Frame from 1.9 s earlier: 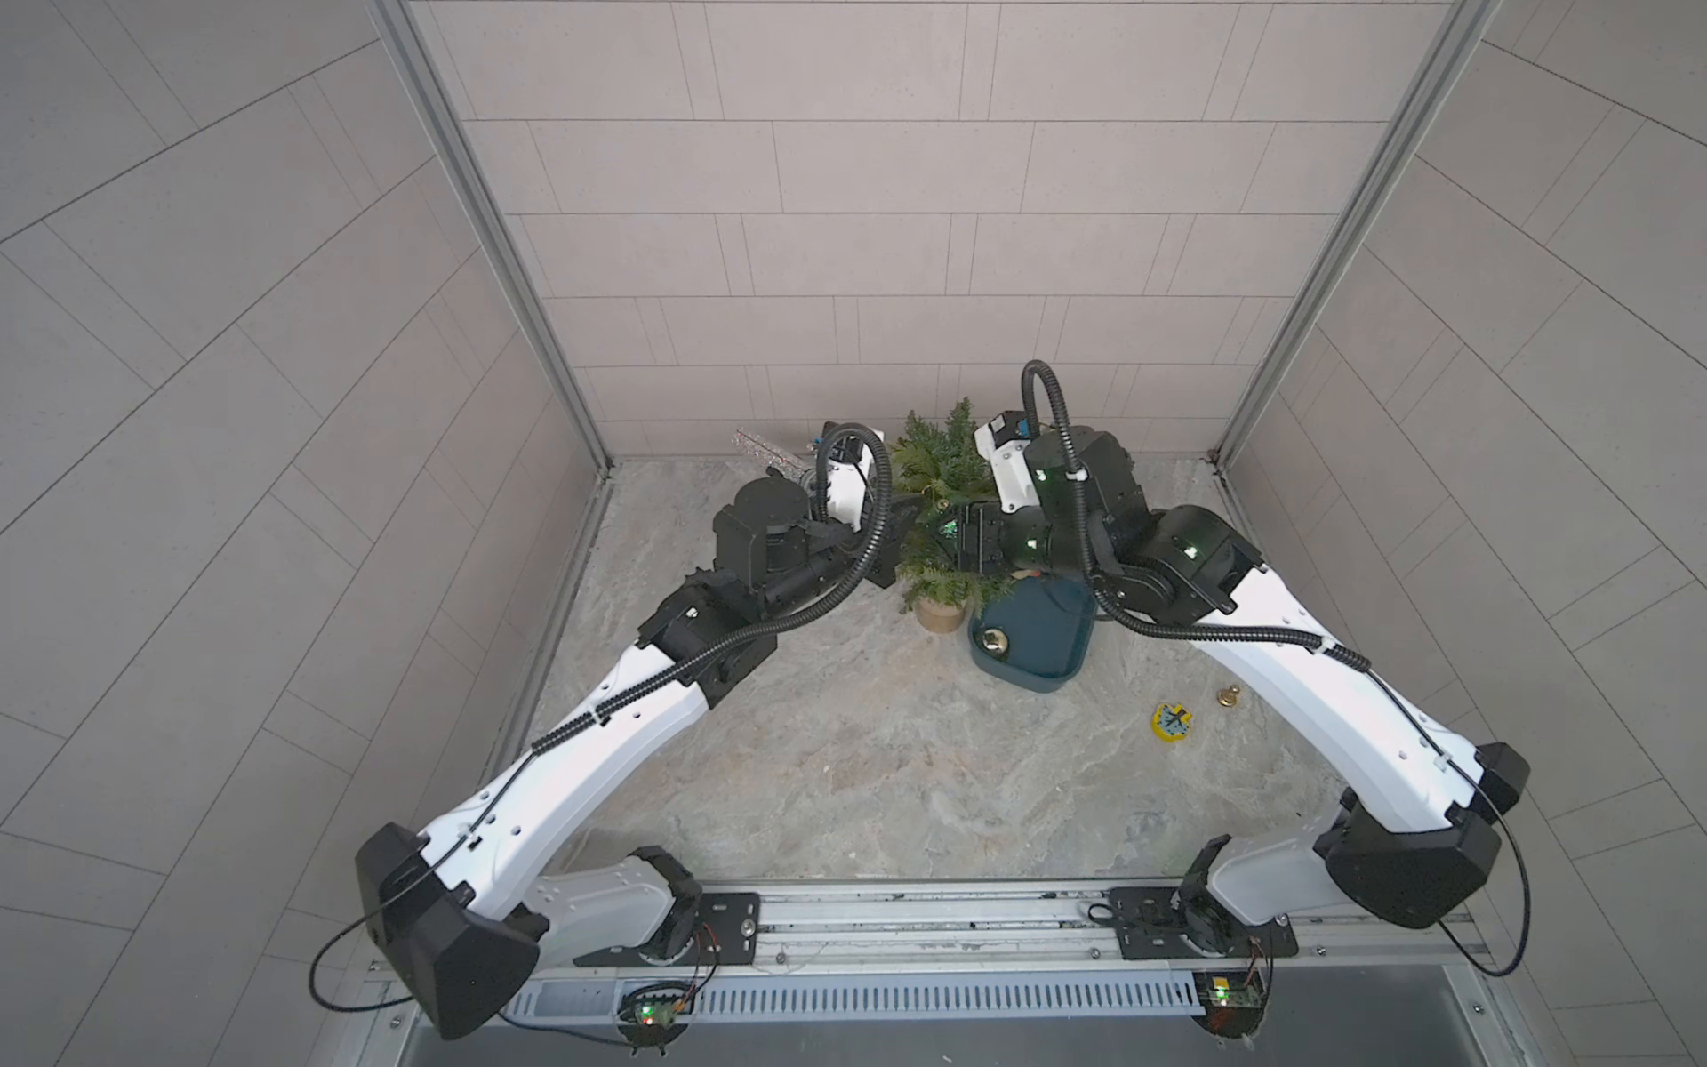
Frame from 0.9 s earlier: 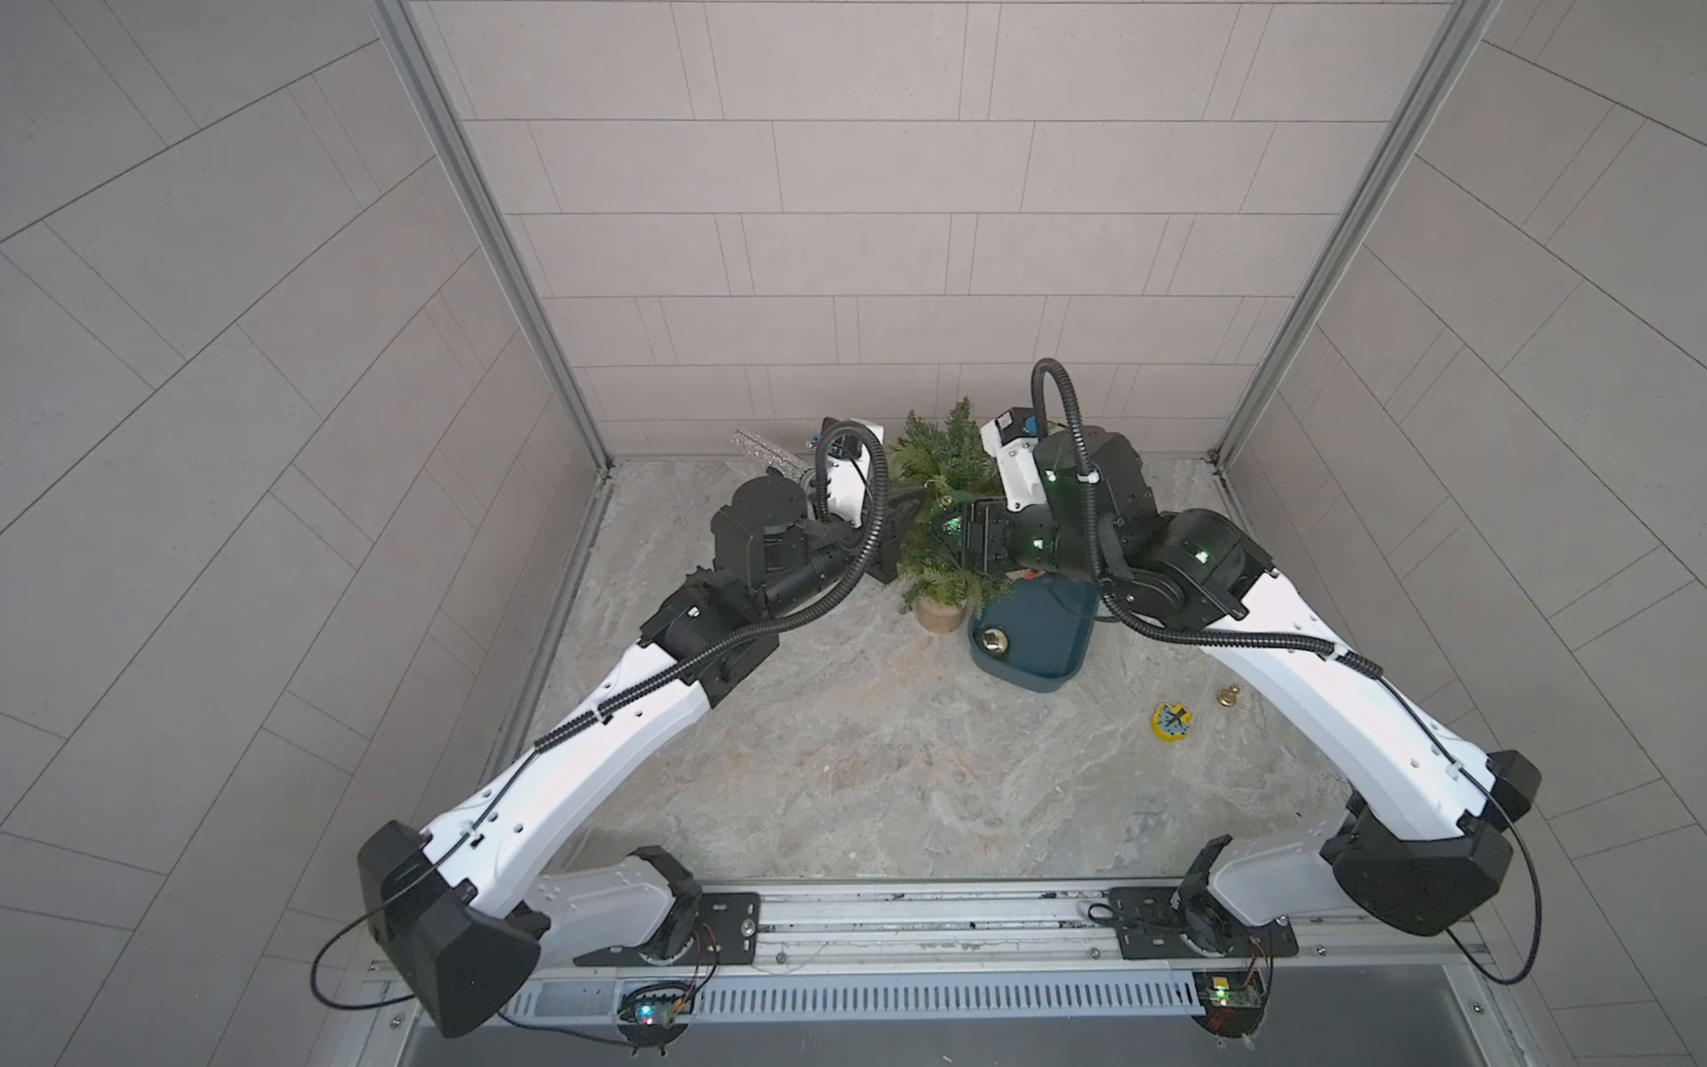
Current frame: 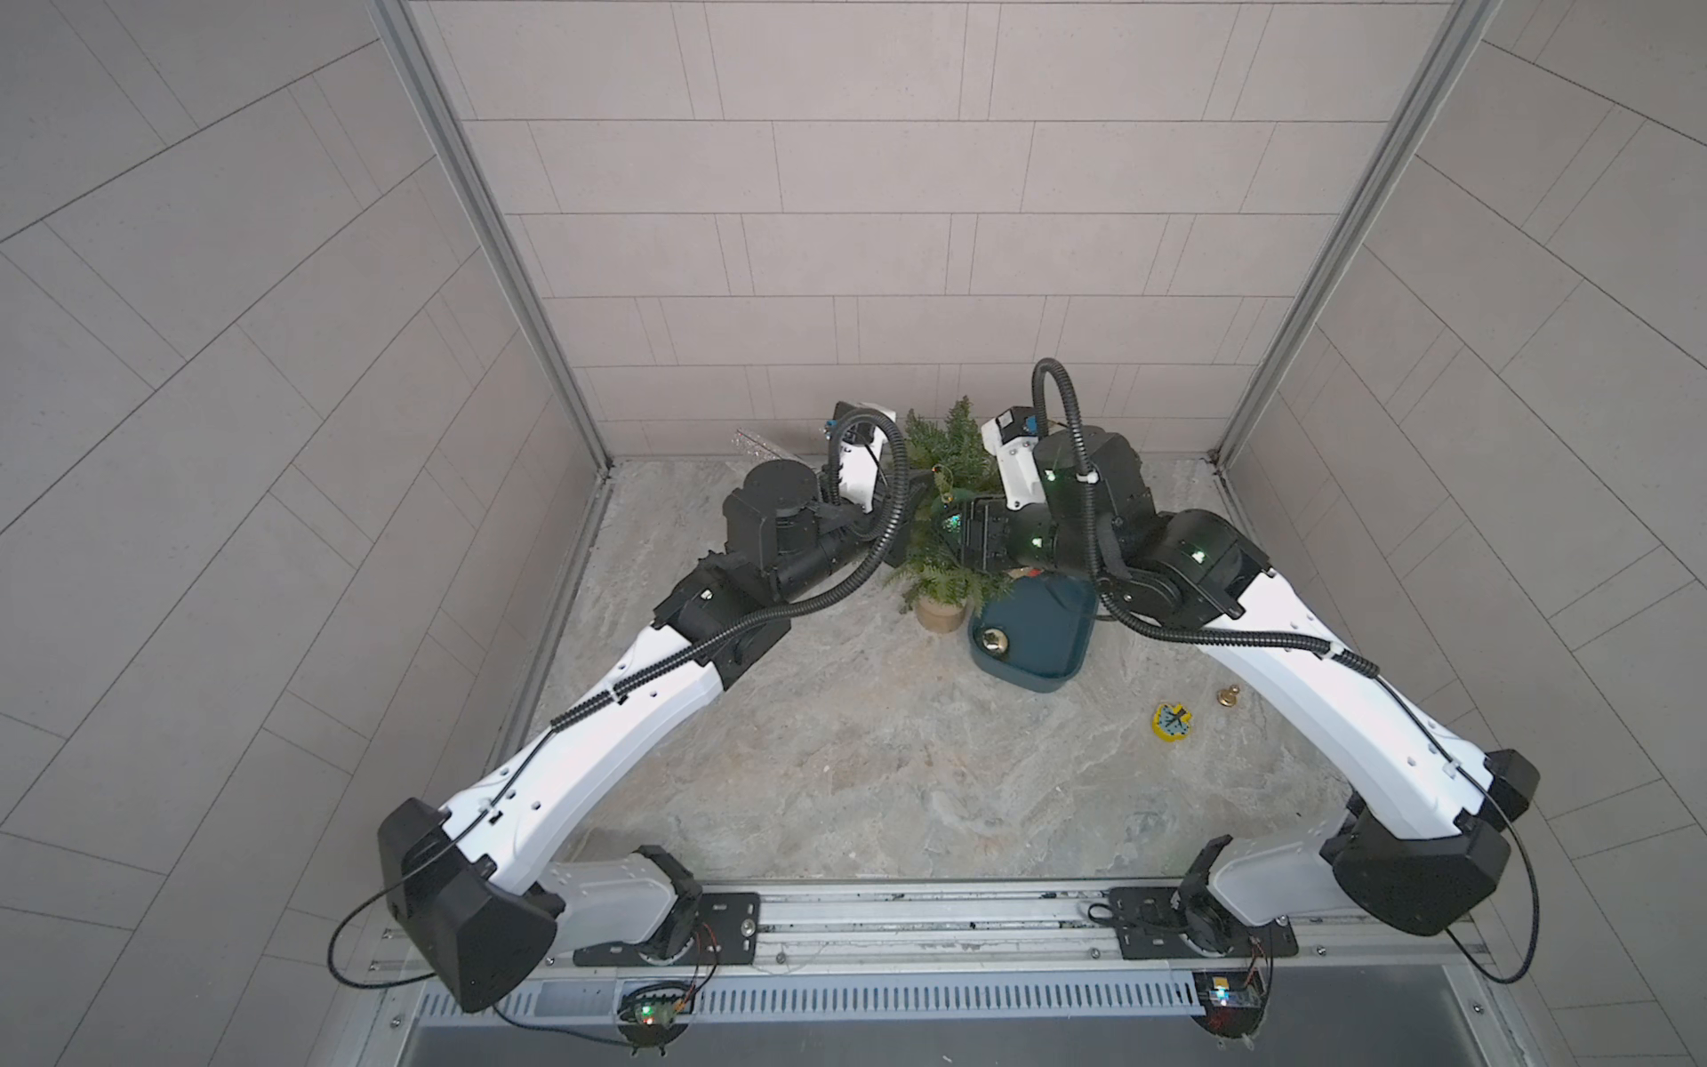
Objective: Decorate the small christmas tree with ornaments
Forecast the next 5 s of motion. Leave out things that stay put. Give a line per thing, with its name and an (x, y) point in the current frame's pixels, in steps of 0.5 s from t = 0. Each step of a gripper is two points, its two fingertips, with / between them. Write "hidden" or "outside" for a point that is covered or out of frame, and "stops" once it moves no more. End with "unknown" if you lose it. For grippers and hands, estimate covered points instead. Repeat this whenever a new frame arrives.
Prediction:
green glitter ball ornament: (960, 525) (957, 525) (960, 525) (963, 525) (963, 525) (962, 526) (958, 528) (945, 531) (927, 537) stops

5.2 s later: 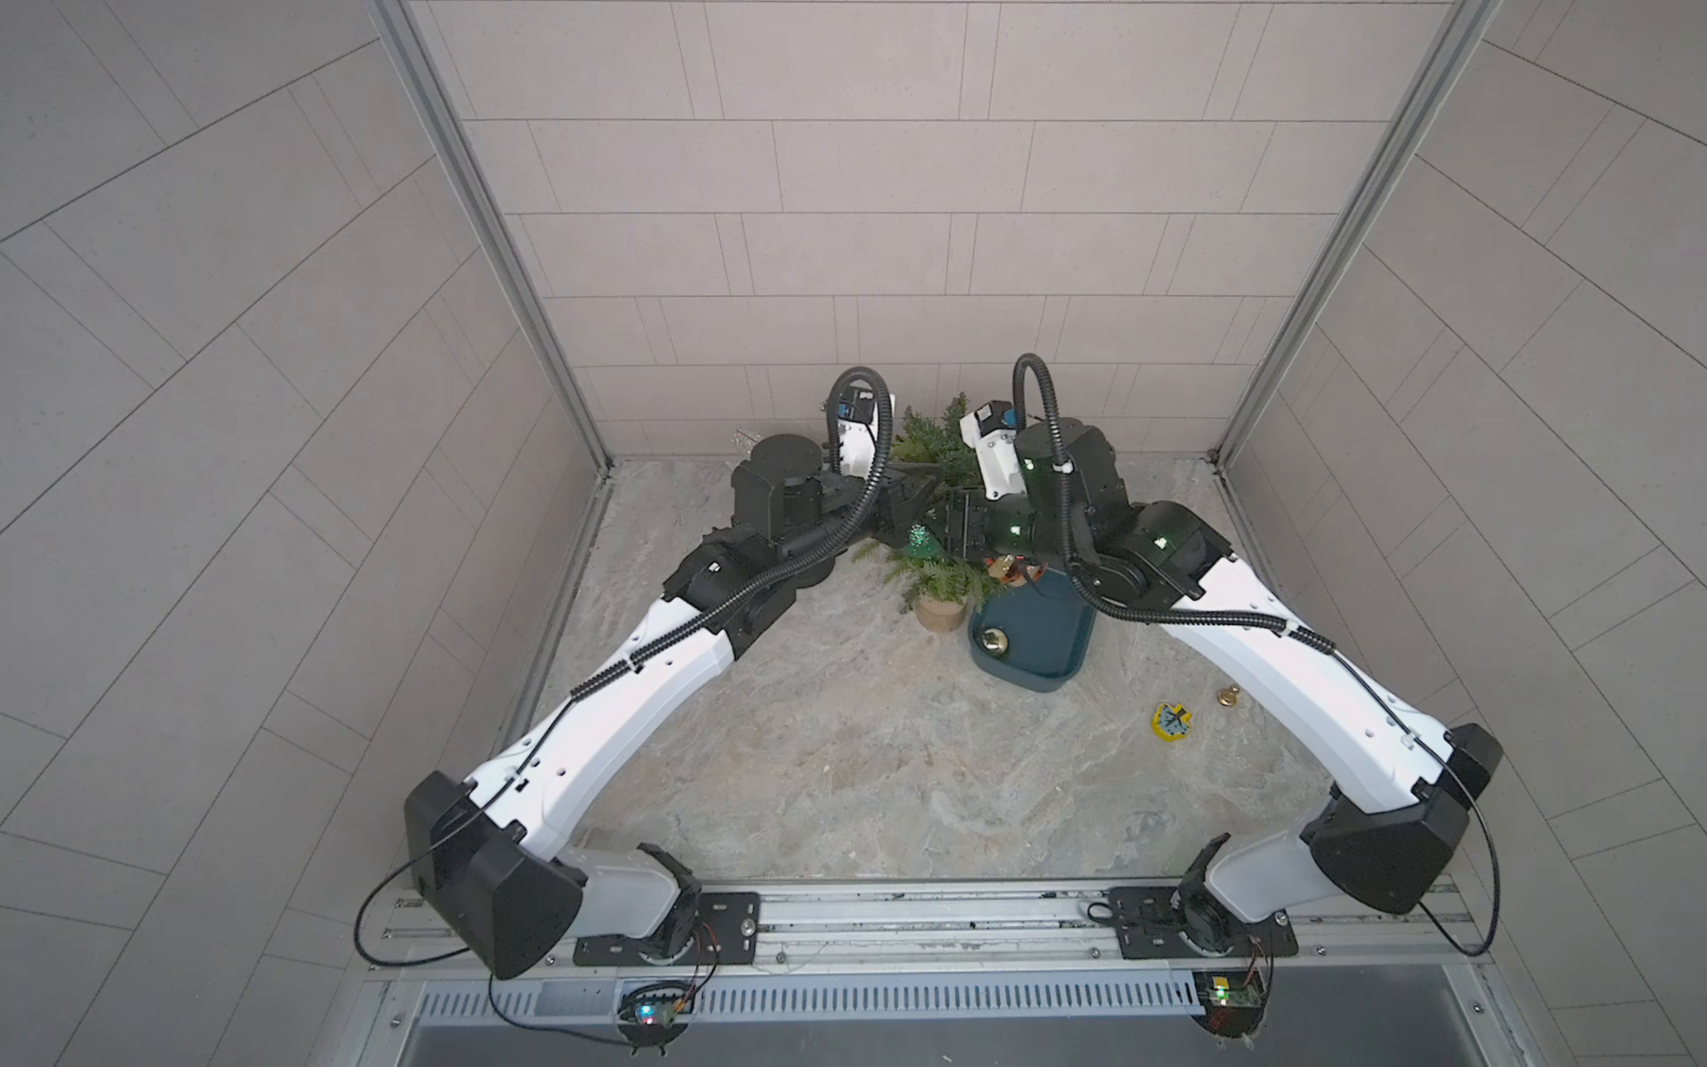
left gripper: (939, 475)/(934, 464) (939, 475)/(934, 464) (936, 476)/(930, 467) (937, 487)/(930, 478) (940, 500)/(932, 489) (940, 499)/(932, 485) (939, 497)/(932, 482) (932, 504)/(923, 486) (901, 531)/(859, 517) (853, 615)/(819, 614) (837, 643)/(805, 646)
right gripper: (923, 509)/(934, 528) (921, 507)/(931, 526) (922, 510)/(931, 529) (924, 512)/(932, 531) (924, 512)/(932, 531) (923, 516)/(931, 532) (930, 522)/(938, 536) (959, 520)/(967, 540) (1077, 512)/(1080, 525) (1065, 586)/(1063, 595) (1027, 614)/(1029, 629)

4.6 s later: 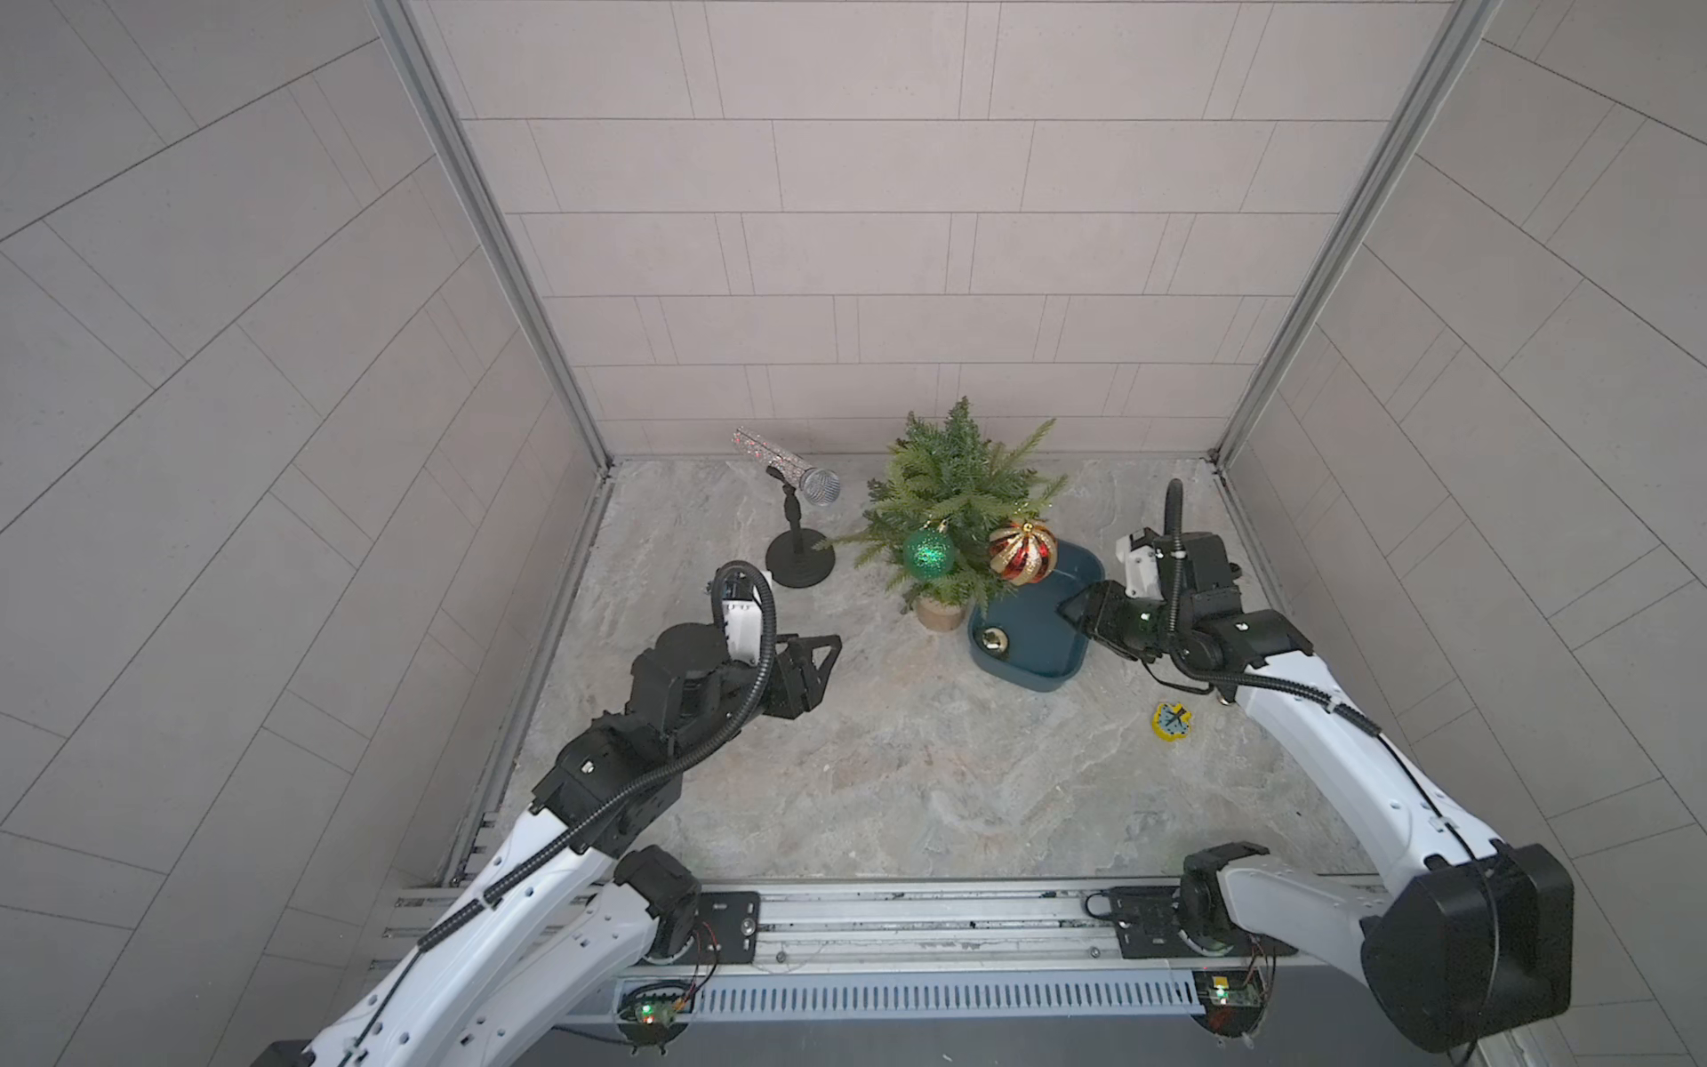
gold ball ornament: (992, 640) (992, 640) (992, 640) (997, 638) (1032, 616) (1088, 568) (1092, 515) (1072, 493) (1042, 502) (1030, 504) (997, 468)
left gripper: (840, 638)/(808, 640) (836, 645)/(804, 648) (834, 650)/(802, 652) (832, 651)/(800, 654) (835, 648)/(804, 649) (847, 634)/(822, 633) (862, 613)/(839, 610) (895, 561)/(873, 557) (954, 505)/(934, 497) (981, 482)/(968, 474) (903, 473)/(890, 462)
right gripper: (1062, 606)/(1059, 614) (1014, 617)/(1019, 634) (990, 624)/(1000, 646) (988, 625)/(1002, 646) (1026, 600)/(1036, 624) (1087, 548)/(1093, 573) (1094, 494)/(1103, 518) (1078, 471)/(1089, 493) (1050, 481)/(1063, 505) (1038, 483)/(1051, 510) (999, 447)/(1015, 471)

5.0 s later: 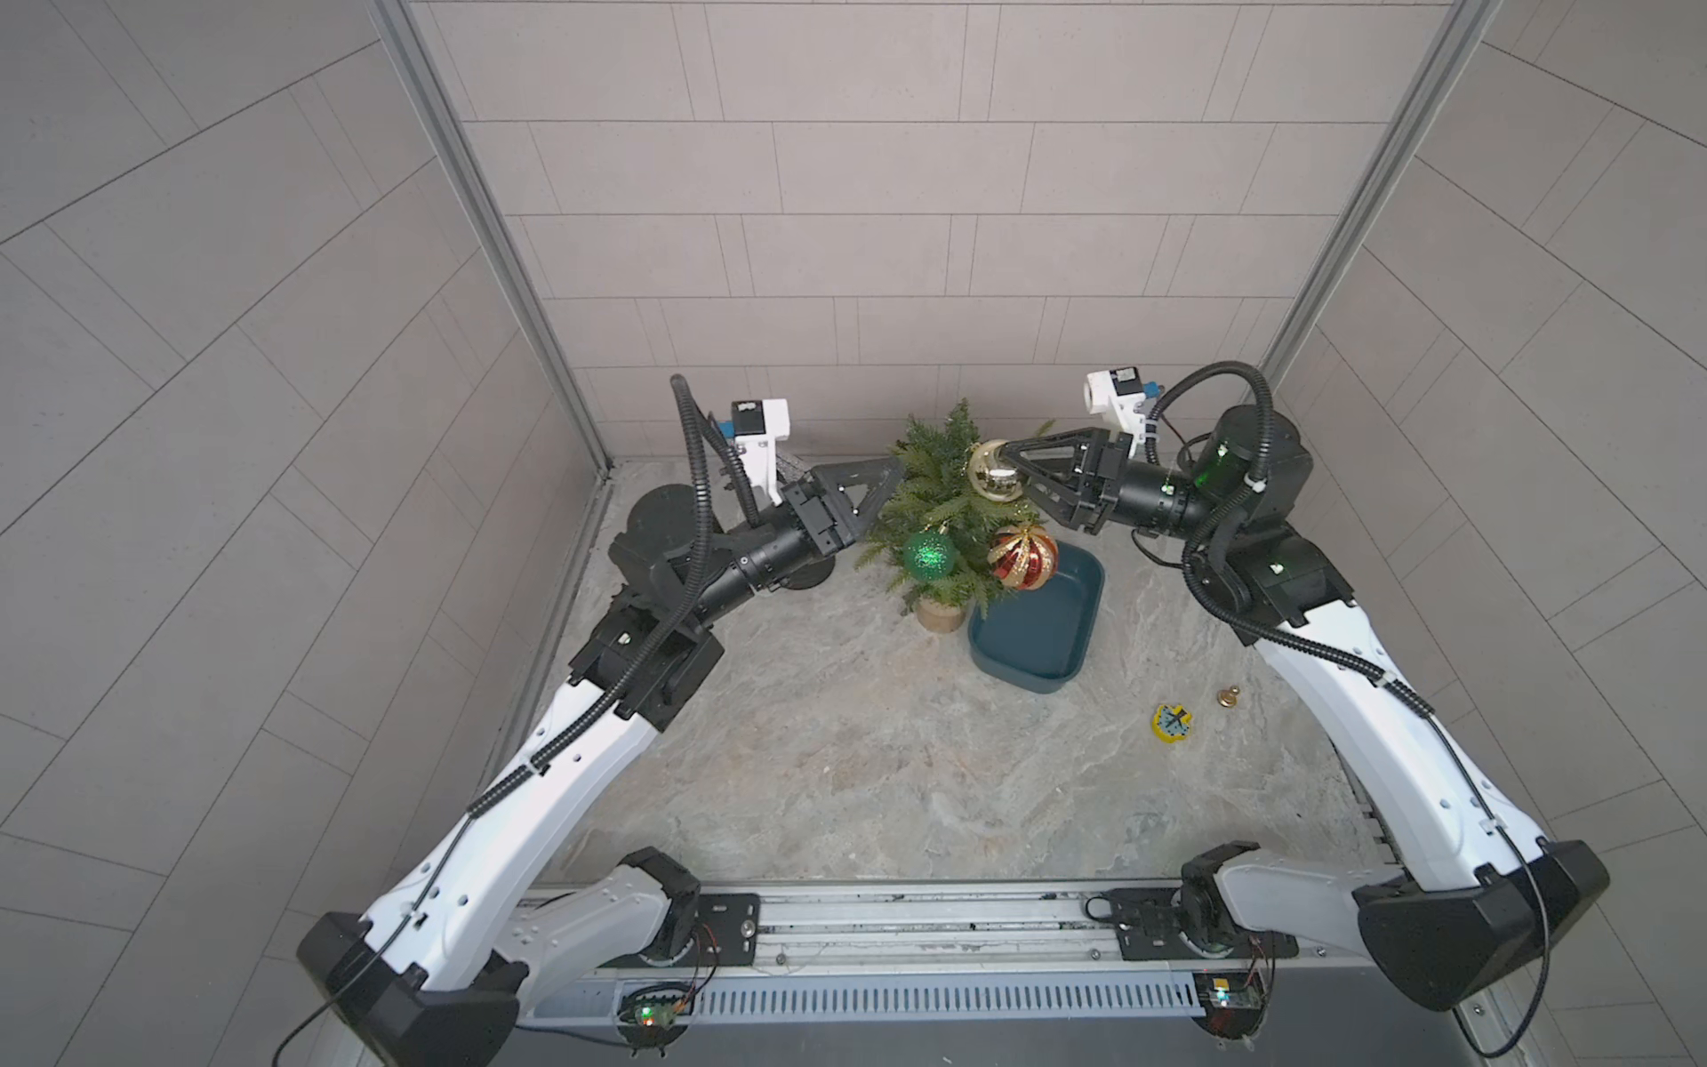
gold ball ornament: (998, 469) (988, 449) (990, 434) (1016, 428) (1005, 421) (990, 427) (984, 444) (999, 453) (1014, 461) stops
left gripper: (904, 472)/(891, 461) (889, 480)/(881, 471) (881, 487)/(876, 479) (886, 488)/(879, 480) (888, 488)/(880, 480) (888, 490)/(880, 482) (888, 491)/(880, 483) (888, 491)/(880, 483) (888, 491)/(880, 483) (882, 501)/(874, 493) (871, 521)/(863, 513)
right gripper: (1000, 448)/(1016, 472) (990, 428)/(1005, 450) (994, 413)/(1007, 435) (1021, 407)/(1034, 431) (1010, 398)/(1023, 424) (995, 403)/(1008, 429) (987, 423)/(1001, 444) (1002, 432)/(1015, 455) (1017, 439)/(1030, 463) (1044, 451)/(1054, 477) (1080, 465)/(1086, 497)

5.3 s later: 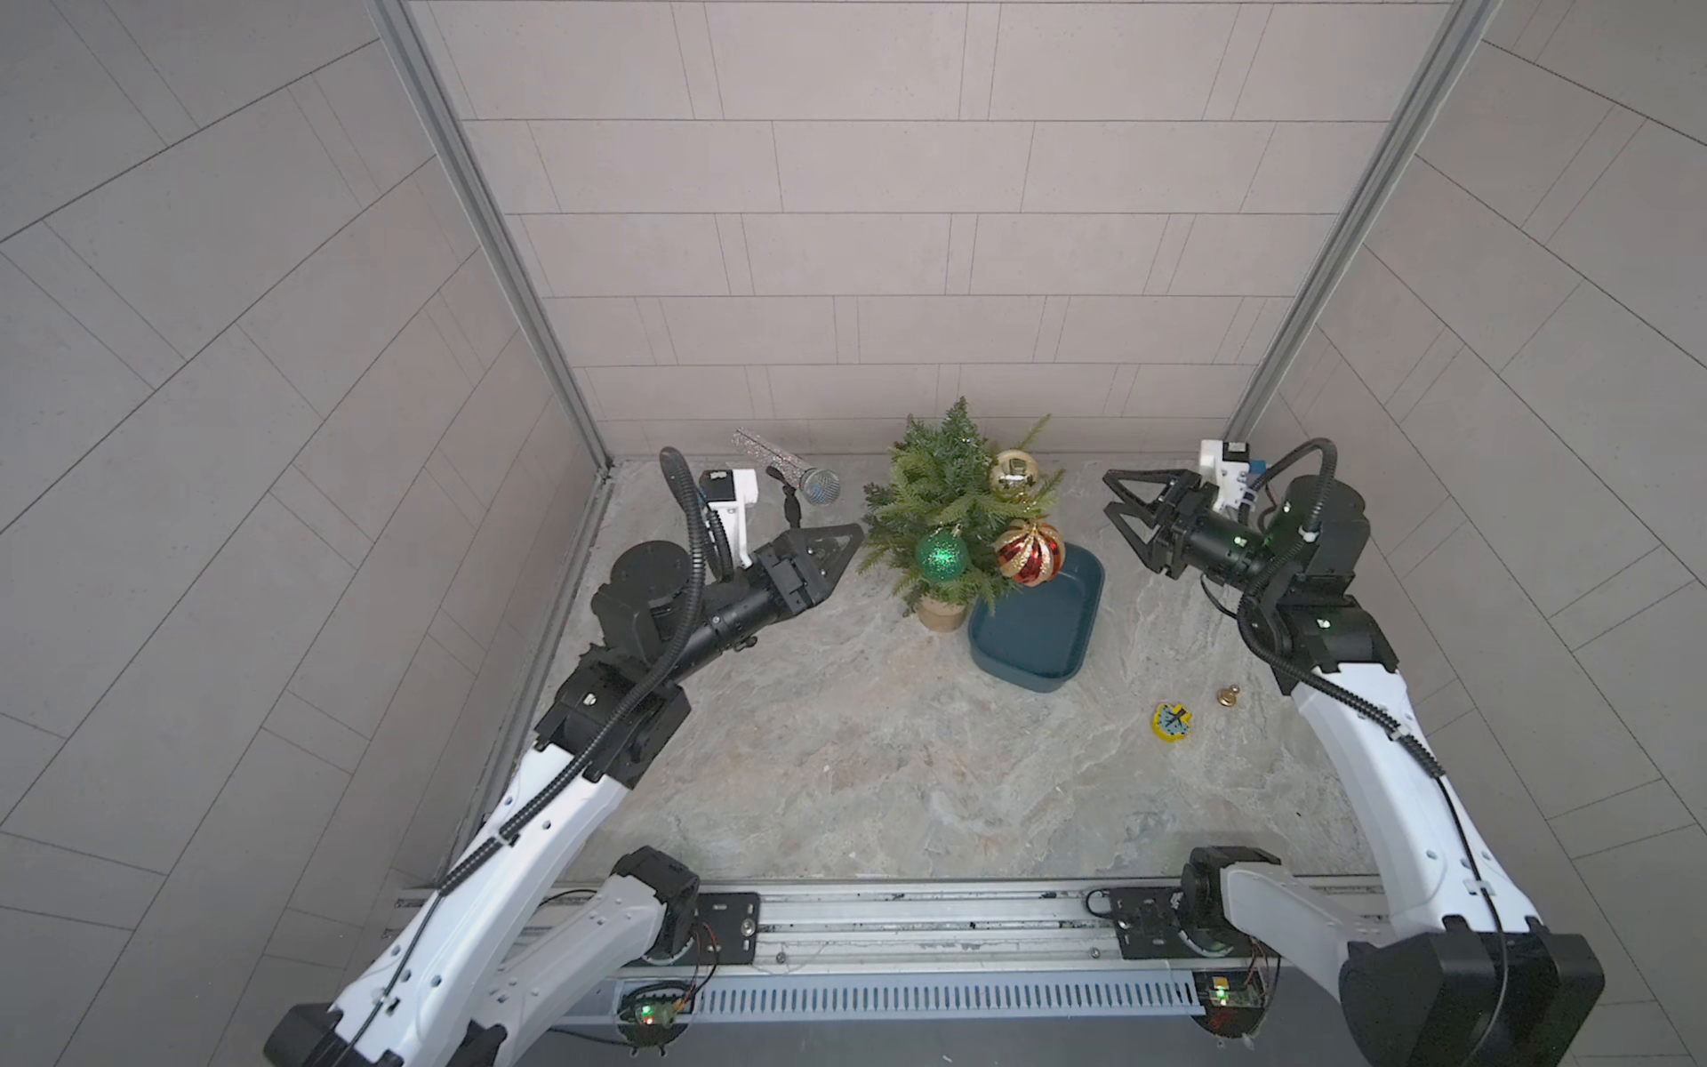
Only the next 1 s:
left gripper: (864, 533)/(856, 525) (785, 560)/(767, 557) (706, 587)/(678, 588)
right gripper: (1104, 475)/(1107, 509) (1120, 529)/(1133, 548) (1135, 584)/(1160, 587)

